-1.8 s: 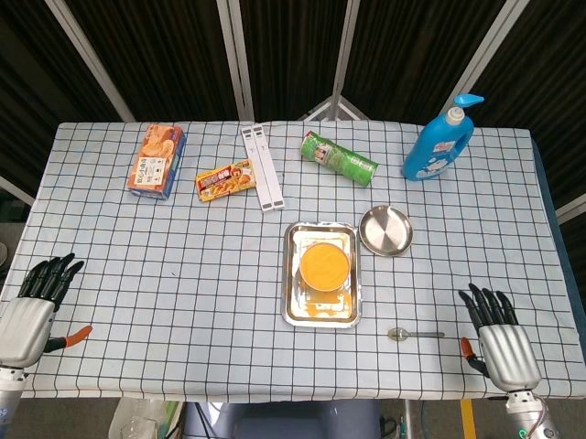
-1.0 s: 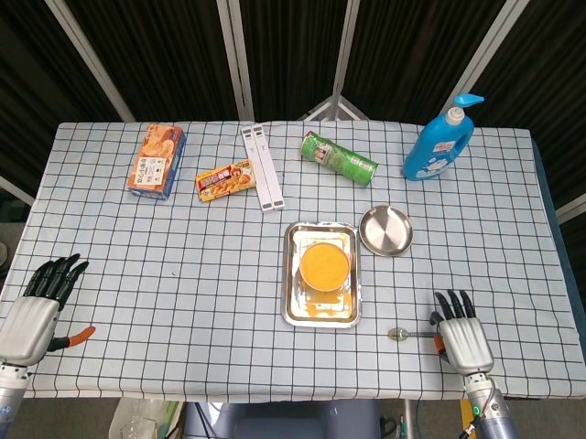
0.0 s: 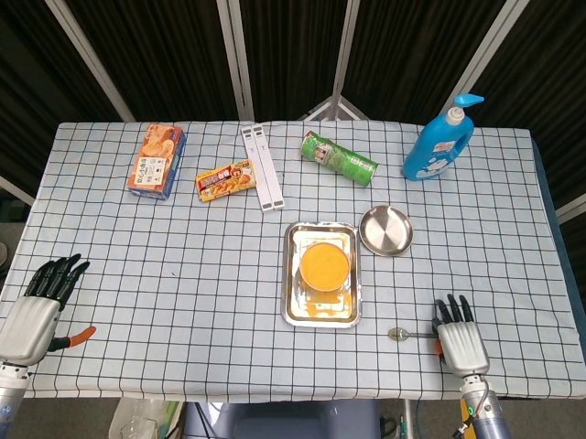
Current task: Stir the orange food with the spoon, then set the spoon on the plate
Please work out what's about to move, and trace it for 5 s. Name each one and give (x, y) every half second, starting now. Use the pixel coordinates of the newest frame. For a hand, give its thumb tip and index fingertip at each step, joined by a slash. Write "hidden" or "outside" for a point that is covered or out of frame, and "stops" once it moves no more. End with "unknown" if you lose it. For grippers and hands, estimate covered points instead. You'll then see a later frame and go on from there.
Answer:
small metal spoon: (415, 335) (415, 335) (416, 337) (411, 318) (388, 287) (362, 269) (351, 265) stops
right robot hand: (438, 340)/(435, 330) (438, 340)/(435, 330) (440, 339)/(437, 330) (435, 319)/(433, 310) (411, 289)/(408, 279) (384, 271)/(381, 260) (371, 267)/(368, 256) (368, 268)/(365, 255) (371, 272)/(368, 258) (375, 276)/(371, 261) (376, 278)/(371, 264)

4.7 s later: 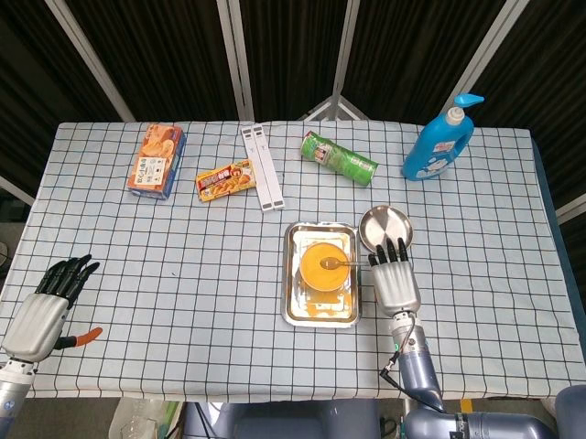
right robot hand: (376, 277)/(372, 262) (375, 278)/(371, 265) (367, 278)/(360, 258) (360, 274)/(352, 258) (360, 272)/(352, 256) (361, 272)/(354, 256) (363, 272)/(356, 257) (363, 271)/(356, 257) (363, 270)/(356, 256) (362, 269)/(357, 255) (358, 265)/(353, 252)

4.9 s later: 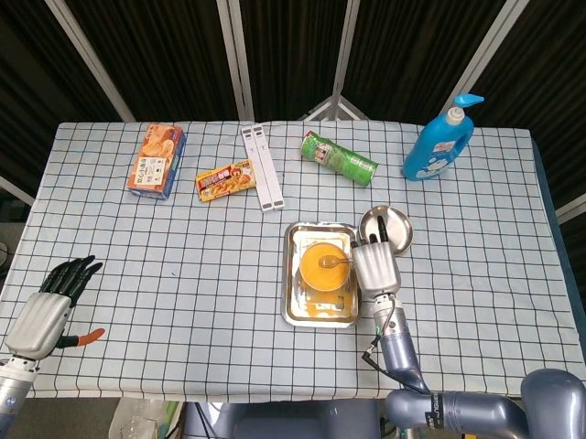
small metal spoon: (345, 261) (342, 258) (338, 256) (339, 257) (334, 263) (333, 262) (339, 259) (335, 264) (329, 265) (320, 269) (321, 272)
right robot hand: (360, 265)/(354, 252) (353, 264)/(347, 250) (346, 262)/(339, 250) (346, 264)/(339, 254) (341, 270)/(333, 260) (339, 270)/(331, 260) (346, 266)/(339, 257) (340, 271)/(332, 262) (334, 272)/(326, 262) (325, 276)/(317, 266) (326, 279)/(318, 269)

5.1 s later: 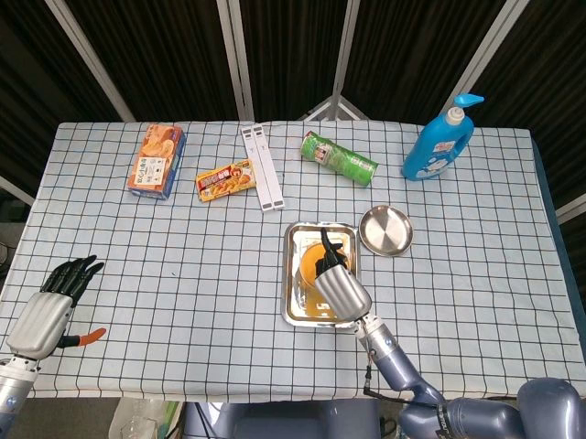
small metal spoon: (321, 273) (333, 269) (335, 267) (331, 272) (338, 268) (341, 263) (352, 258) (344, 265) (337, 266) (346, 264) (339, 270)
right robot hand: (327, 279)/(319, 269) (338, 275)/(330, 265) (342, 273)/(333, 264) (336, 277)/(329, 267) (344, 274)/(337, 264) (348, 269)/(341, 259) (358, 264)/(351, 254) (350, 272)/(342, 262) (342, 273)/(334, 263) (351, 271)/(344, 261) (344, 277)/(336, 268)

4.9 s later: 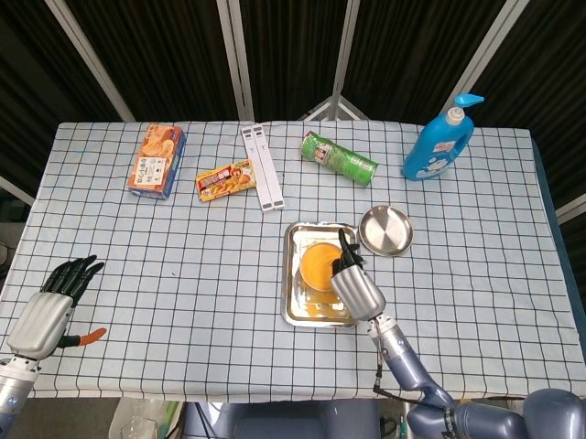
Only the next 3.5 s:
small metal spoon: (339, 272) (338, 266) (340, 264) (369, 242) (406, 236) (408, 233) (401, 234) (401, 234)
left robot hand: (105, 329)/(104, 263) (105, 329)/(104, 263) (106, 329)/(104, 263) (105, 329)/(104, 263) (105, 328)/(102, 261) (105, 327)/(101, 260) (104, 327)/(99, 260) (97, 327)/(93, 261)
right robot hand: (343, 279)/(336, 269) (344, 273)/(336, 264) (347, 270)/(339, 261) (372, 247)/(366, 236) (412, 241)/(407, 230) (413, 239)/(409, 226) (412, 236)/(408, 198) (439, 263)/(433, 218)

